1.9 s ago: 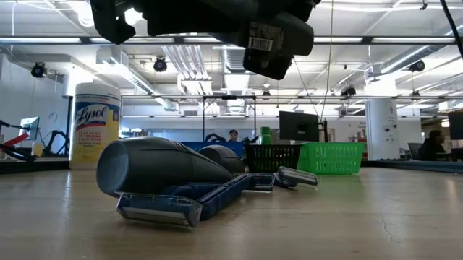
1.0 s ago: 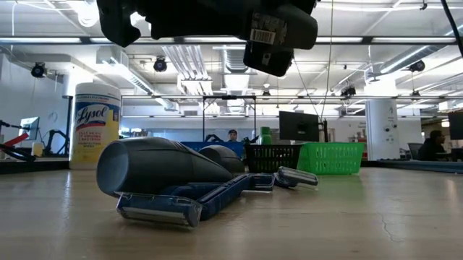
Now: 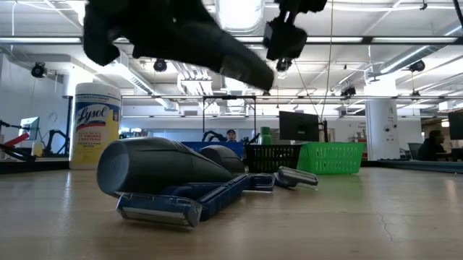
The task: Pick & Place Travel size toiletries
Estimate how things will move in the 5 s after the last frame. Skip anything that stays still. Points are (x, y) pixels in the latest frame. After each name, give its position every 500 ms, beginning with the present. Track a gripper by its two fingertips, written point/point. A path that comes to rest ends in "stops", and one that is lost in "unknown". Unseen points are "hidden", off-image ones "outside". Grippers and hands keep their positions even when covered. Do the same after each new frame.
dark gray travel bottle: (226, 56) (170, 42) (156, 89) (142, 135) (137, 145) (137, 145) (137, 145) (137, 145) (137, 145) (137, 145) hidden
dark gray travel bottle: (220, 162) (220, 162) (220, 162) (220, 162) (220, 162) (220, 162) (220, 162) (221, 162) (187, 136) (170, 138) (169, 142)
robot's left gripper: (229, 42)/(217, 58) (166, 40)/(176, 42) (151, 85)/(164, 85) (143, 134)/(158, 138) (158, 112)/(173, 106) (189, 123)/(219, 103) (203, 162)/(242, 161) (209, 182)/(236, 183) (175, 103)/(192, 103) (153, 132)/(183, 127) (148, 120)/(175, 96)
robot's right gripper: (286, 7)/(273, 56) (295, 17)/(303, 35) (325, 40)/(335, 54) (333, 48)/(345, 65) (333, 46)/(339, 78) (340, 62)/(347, 91) (355, 56)/(358, 87) (351, 58)/(355, 86) (346, 60)/(353, 86) (345, 59)/(355, 87) (353, 67)/(361, 94)

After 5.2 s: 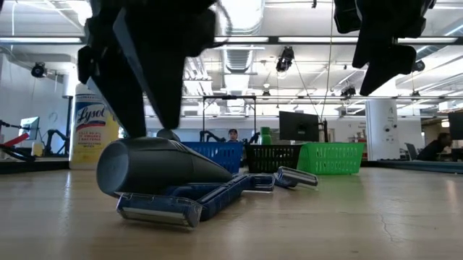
dark gray travel bottle: (161, 168) (170, 167) (174, 120) (164, 104) (160, 121) (162, 128) stops
blue disposable razor: (284, 178) (285, 178) (287, 178) (288, 178) (288, 178) (288, 178) (288, 178) (292, 159) (298, 128) (304, 96) (318, 109)
blue disposable razor: (233, 193) (239, 192) (242, 192) stops
robot's left gripper: (142, 142)/(174, 128) (142, 201)/(168, 215) (163, 89)/(179, 89) (148, 130)/(166, 125) (142, 128)/(169, 122) (164, 101)/(193, 86) (127, 81)/(129, 56) (93, 64)/(82, 39) (93, 37)/(78, 5) (98, 32)/(82, 3) (109, 32)/(102, 5)
robot's right gripper: (356, 68)/(363, 95) (358, 68)/(363, 94) (356, 69)/(361, 94) (351, 68)/(361, 95) (348, 70)/(359, 94) (352, 68)/(363, 95) (318, 112)/(343, 135) (250, 158)/(290, 165) (271, 190)/(287, 189) (286, 128)/(289, 129) (311, 115)/(313, 115)

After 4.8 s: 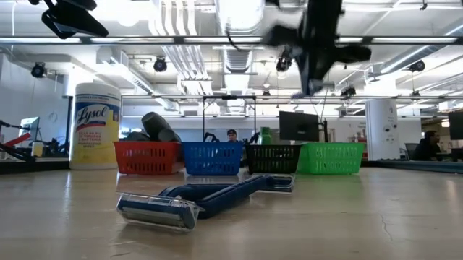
blue disposable razor: (313, 90) (326, 139) (328, 165) stops
blue disposable razor: (171, 203) (171, 203) (171, 203) (171, 203) (171, 203) (171, 203) (171, 203) (163, 200) (136, 195) (110, 193) (103, 192)
blue disposable razor: (242, 192) (242, 192) (242, 192) (242, 192) (242, 192) (242, 192) (242, 192) (237, 192) (223, 191) stops
robot's left gripper: (105, 31)/(94, 5) (120, 32)/(119, 5) (133, 45)/(137, 21) (127, 67)/(124, 40) (123, 76)/(104, 47) (136, 100)/(124, 66) (177, 167)/(190, 149) (201, 190)/(227, 193) (183, 176)/(203, 178) (157, 192)/(173, 198) (114, 186)/(142, 184)
robot's right gripper: (306, 95)/(308, 95) (317, 140)/(320, 140) (317, 150)/(331, 152) (305, 113)/(330, 121) (298, 80)/(338, 102) (307, 102)/(354, 116) (365, 136)/(400, 142) (387, 138)/(413, 143) (397, 142)/(420, 146) (398, 142)/(419, 146) (392, 141)/(415, 145)

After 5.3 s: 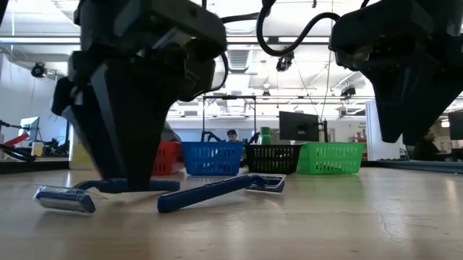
blue disposable razor: (103, 192) (116, 189) (199, 49) hidden hidden hidden hidden hidden hidden (311, 135) (316, 147)
robot's left gripper: (116, 193)/(140, 190) (138, 203)/(144, 203) (242, 69)/(246, 65) outside outside outside outside outside (252, 0)/outside (215, 10)/outside (188, 45)/(198, 4)
robot's right gripper: (389, 141)/(409, 144) (377, 99)/(394, 108) (350, 41)/(361, 53) outside outside outside outside outside (313, 72)/(316, 73) (305, 134)/(308, 134) (302, 130)/(316, 132)

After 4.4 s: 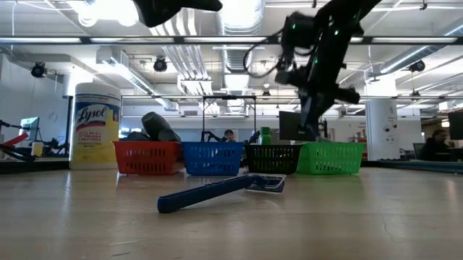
blue disposable razor: (310, 133) (315, 144) (319, 156) (323, 165) stops
blue disposable razor: (223, 191) (223, 191) (223, 191) (223, 191) (223, 191) (223, 191) (221, 190) (234, 164) hidden hidden hidden
robot's left gripper: (221, 7)/outside (191, 37)/outside (199, 113)/(224, 80) (225, 172)/(253, 168) (204, 203)/(227, 208) (175, 212)/(192, 215) (180, 222)/(192, 231) (200, 211)/(203, 213) (241, 47)/(244, 44) outside outside
robot's right gripper: (303, 124)/(306, 124) (303, 139)/(314, 140) (325, 87)/(344, 95) (349, 82)/(369, 90) (357, 80)/(374, 88) (362, 88)/(376, 93) (360, 87)/(375, 93) (361, 87)/(376, 94) (350, 33)/(359, 53) outside outside

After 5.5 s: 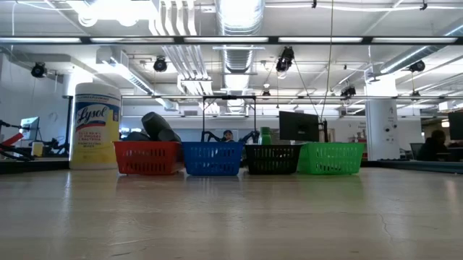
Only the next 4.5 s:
blue disposable razor: hidden hidden hidden hidden hidden (305, 105) (313, 145) (321, 162) stops
robot's left gripper: outside outside outside outside outside (244, 41)/(264, 17) (249, 64)/(264, 44) (250, 66)/(263, 46) (240, 53)/(255, 24) outside
robot's right gripper: outside outside outside outside (299, 8)/(300, 11) (301, 114)/(303, 115) (307, 144)/(312, 146) (313, 126)/(324, 129) (324, 35)/(327, 43) outside

